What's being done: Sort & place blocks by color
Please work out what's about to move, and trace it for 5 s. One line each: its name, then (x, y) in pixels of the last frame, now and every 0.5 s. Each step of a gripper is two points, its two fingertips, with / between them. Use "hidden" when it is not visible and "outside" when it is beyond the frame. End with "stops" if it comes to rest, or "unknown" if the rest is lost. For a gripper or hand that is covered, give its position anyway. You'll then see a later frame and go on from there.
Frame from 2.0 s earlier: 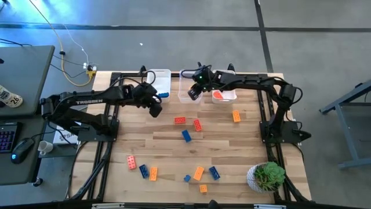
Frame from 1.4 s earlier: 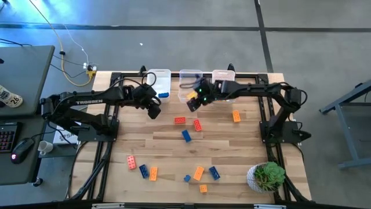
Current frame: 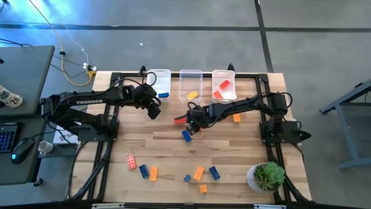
red brick: (197, 125) (197, 125) hidden hidden (216, 93) (219, 92) stops
robot's left gripper: (154, 101)/(158, 106) (154, 101)/(158, 106) (154, 101)/(158, 107) (154, 101)/(158, 107) (153, 104)/(157, 109) (151, 113)/(156, 116) (149, 122)/(154, 125) (141, 136)/(147, 138) (135, 149)/(141, 149) (136, 160)/(141, 160) (137, 169)/(145, 168)
robot's right gripper: (195, 126)/(201, 122) (195, 129)/(202, 124) (198, 128)/(201, 126) (201, 112)/(204, 110) (216, 89)/(219, 87) (224, 90)/(226, 88) (223, 91)/(229, 86) (223, 91)/(228, 86) (222, 87)/(227, 81) (222, 84)/(227, 78) (222, 84)/(227, 78)

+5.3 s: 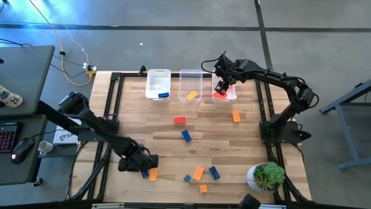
blue brick: (144, 171) (144, 171) (144, 171) (144, 171) hidden hidden hidden hidden (157, 87) (158, 90) (158, 91)
robot's left gripper: (139, 171)/(148, 170) (139, 172)/(148, 171) (140, 173)/(148, 173) (147, 166)/(151, 166) (158, 136)/(161, 136) (158, 103)/(161, 105) (154, 86)/(157, 89) (155, 86)/(158, 89) (156, 86)/(160, 90) (155, 85)/(160, 90) (154, 81)/(159, 88)
robot's right gripper: (222, 85)/(227, 78) (221, 84)/(226, 77) (221, 84)/(226, 77) (220, 85)/(225, 79) (213, 93)/(218, 87) (205, 107)/(210, 102) (201, 118)/(208, 114) (201, 128)/(209, 125) (206, 133)/(214, 130) (206, 144)/(214, 142) (212, 140)/(220, 138)

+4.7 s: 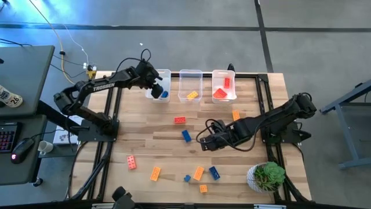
orange brick: (237, 116) (237, 116) (237, 116) (237, 116) (237, 116) (237, 116) (237, 116) (237, 116) (224, 114) (211, 113) (204, 114)
robot's left gripper: (156, 82)/(161, 88) (154, 85)/(158, 92) (156, 93)/(159, 101) (157, 93)/(159, 101) (159, 92)/(162, 99) (159, 92)/(162, 98) (159, 92)/(162, 98) (160, 91)/(164, 97) (160, 91)/(164, 97) (170, 93)/(171, 100) (185, 98)/(183, 108)
robot's right gripper: (206, 144)/(214, 142) (219, 135)/(228, 132) (227, 123)/(236, 120) (234, 115)/(242, 110) (238, 116)/(246, 112) (233, 118)/(241, 115) (233, 117)/(241, 116) (235, 120)/(241, 119) (228, 122)/(231, 121) (205, 116)/(207, 115) (201, 117)/(201, 115)

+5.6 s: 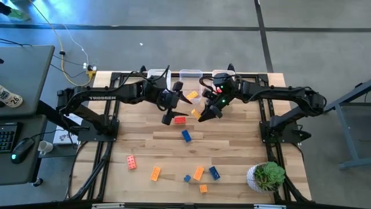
orange brick: (197, 114) (190, 115) (188, 112) (187, 113) (186, 111) (184, 107) (184, 98) (187, 92) stops
robot's left gripper: (192, 104)/(188, 115) (192, 107)/(188, 117) (191, 109)/(187, 119) (190, 111)/(188, 117) (189, 113)/(187, 116) (187, 108)/(186, 111) (183, 95)/(183, 98) (184, 91)/(185, 93) (186, 89)/(186, 92) (186, 87)/(187, 91) (182, 81)/(184, 88)
robot's right gripper: (199, 121)/(198, 119) (192, 121)/(192, 120) (189, 118)/(189, 116) (189, 118)/(189, 117) (190, 118)/(189, 117) (188, 111)/(187, 108) (190, 97)/(190, 95) (191, 91)/(192, 88) (191, 91)/(193, 88) stops

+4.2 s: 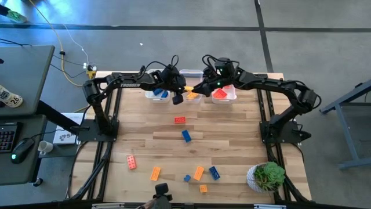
robot's left gripper: (186, 88)/(186, 91) (185, 85)/(186, 91) (179, 80)/(182, 86) (165, 91)/(168, 97) (162, 110)/(165, 116) (158, 114)/(161, 119) (147, 108)/(151, 114) (144, 101)/(148, 106) (142, 98)/(147, 103) stops
robot's right gripper: (192, 91)/(194, 88) (192, 91)/(194, 87) (193, 92)/(196, 89) (195, 102)/(197, 97) (189, 108)/(189, 101) (179, 107)/(178, 99) (176, 114)/(175, 106) (178, 121)/(177, 114) (181, 124)/(180, 117) (182, 124)/(181, 118) (183, 122)/(183, 118)

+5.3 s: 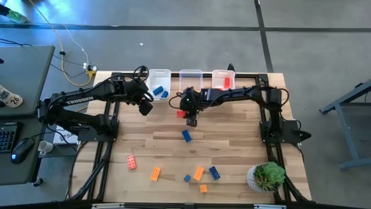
red brick: (182, 114) (191, 95) (215, 78) (219, 82) (224, 87) (227, 90) stops
robot's right gripper: (184, 116)/(184, 113) (193, 99)/(194, 95) (216, 81)/(219, 79) (225, 83)/(228, 81) (222, 88)/(230, 83) (215, 98)/(223, 94) (209, 124)/(218, 120) (208, 146)/(217, 142) (207, 167)/(216, 162) (208, 176)/(217, 170) (212, 178)/(219, 174)

